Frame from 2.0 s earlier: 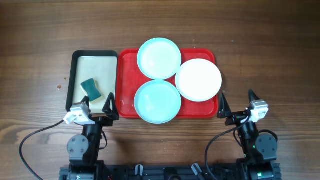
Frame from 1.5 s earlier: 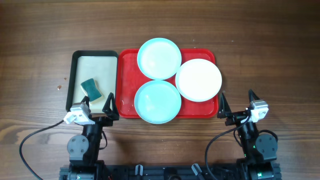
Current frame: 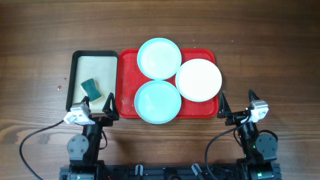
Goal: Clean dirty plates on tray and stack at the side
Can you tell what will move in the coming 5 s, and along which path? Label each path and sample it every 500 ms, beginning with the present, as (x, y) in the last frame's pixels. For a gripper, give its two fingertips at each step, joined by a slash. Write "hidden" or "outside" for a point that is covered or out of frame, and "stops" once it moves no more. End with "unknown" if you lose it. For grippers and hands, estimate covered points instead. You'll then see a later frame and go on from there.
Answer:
robot's left gripper: (88, 98)/(111, 94) (88, 98)/(111, 94) (88, 98)/(111, 94) (88, 98)/(111, 94) (88, 98)/(111, 94) (94, 96)/(116, 95) (87, 93)/(111, 90) (82, 84)/(108, 71) (88, 86)/(106, 77) (82, 88)/(98, 79) (81, 88)/(96, 80)
robot's right gripper: (222, 93)/(249, 90) (222, 93)/(249, 90) (222, 93)/(249, 90) (222, 93)/(249, 90) (222, 93)/(249, 90) (222, 93)/(246, 90) (226, 90)/(252, 84) (217, 66)/(244, 66) (195, 80)/(205, 80) (178, 97)/(185, 95) (178, 96)/(181, 95)

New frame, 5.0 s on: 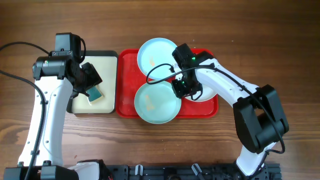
robot's left gripper: (81, 88)/(96, 80) (80, 88)/(95, 80) (80, 88)/(95, 80) (80, 88)/(95, 81) (81, 90)/(95, 83) (82, 97)/(97, 89) (80, 91)/(90, 85) (86, 92)/(92, 89) (87, 93)/(93, 90) (88, 95)/(94, 92) (88, 95)/(93, 93)
robot's right gripper: (178, 96)/(181, 95) (178, 103)/(180, 103) (174, 99)/(178, 98) (176, 97)/(179, 96) stops

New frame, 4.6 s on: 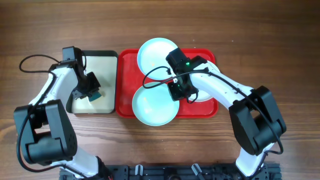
teal plate: (155, 104) (155, 104) (155, 103) (154, 102) (154, 102) (153, 97) (153, 94) stops
light blue plate: (159, 58) (159, 58) (159, 58) (159, 58) (159, 58) (160, 54) (161, 51) stops
green and yellow sponge: (93, 92) (93, 93) (92, 92) (91, 83) (92, 83) (92, 84) (97, 85) (97, 86) (97, 87) (99, 89) (100, 91)
robot's left gripper: (88, 95)/(93, 92) (87, 96)/(94, 92) (91, 95)/(91, 95) (91, 80)/(91, 80) (92, 80)/(92, 80) (93, 80)/(93, 80) (98, 83)/(98, 83) (94, 80)/(94, 80) (96, 85)/(96, 85) (96, 92)/(100, 91) (95, 91)/(101, 89)
robot's right gripper: (178, 97)/(178, 97) (178, 97)/(178, 97) (176, 95)/(177, 95) (174, 94)/(177, 93) (173, 93)/(177, 93) (175, 92)/(175, 92) (175, 87)/(175, 87) stops

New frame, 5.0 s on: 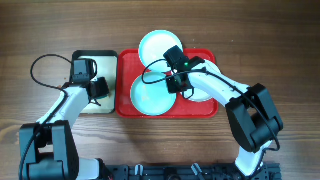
green and yellow sponge: (100, 91) (101, 91) (97, 76) (98, 78) (98, 80) (97, 82) (95, 82) (95, 85) (96, 85) (95, 85) (94, 76)
robot's left gripper: (95, 91)/(101, 89) (98, 90)/(98, 90) (96, 79)/(96, 79) (97, 80)/(97, 80) (97, 82)/(97, 82) (98, 84)/(98, 84) (94, 84)/(94, 84) (95, 88)/(96, 88) (96, 88)/(96, 88) (96, 88)/(96, 88) (92, 78)/(92, 77)

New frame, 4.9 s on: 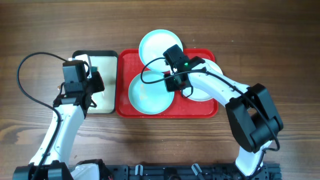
green and yellow sponge: (94, 76) (94, 77) (93, 69) (114, 81) (136, 92) (138, 97) (140, 97) (146, 94) (155, 91) (143, 95) (136, 97)
robot's left gripper: (92, 78)/(92, 78) (93, 80)/(93, 80) (92, 71)/(92, 71) (123, 74)/(123, 74) (140, 90)/(140, 90) (136, 92)/(136, 92) (138, 93)/(139, 93) (149, 91)/(149, 91) (155, 89)/(155, 89) (137, 90)/(137, 90) (134, 94)/(134, 94)

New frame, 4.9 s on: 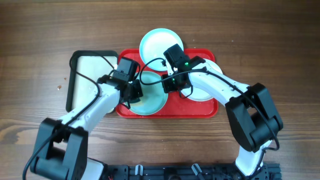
teal plate: (145, 93) (145, 92) (146, 92) (146, 91) (146, 91) (145, 90) (143, 83) (128, 70) (109, 54) (104, 53) (94, 51)
green and yellow sponge: (134, 98) (143, 96) (153, 94) (135, 93) (108, 91) (85, 90) (83, 92) (83, 92) (84, 92) stops
robot's left gripper: (133, 94)/(133, 94) (141, 90)/(141, 90) (152, 91)/(152, 91) (145, 85)/(145, 85) (91, 84)/(91, 84) (79, 85)/(79, 85) (76, 90)/(76, 89) (77, 90)/(77, 90) (77, 89)/(78, 89) (81, 87)/(81, 87) (82, 87)/(82, 87)
robot's right gripper: (167, 88)/(167, 88) (168, 88)/(168, 88) (168, 88)/(168, 88) (167, 88)/(167, 88) (163, 89)/(172, 87) (167, 90)/(169, 90) (167, 83)/(167, 83) (157, 60)/(158, 60) (136, 52)/(136, 52) (128, 48)/(128, 48) (120, 39)/(120, 39)

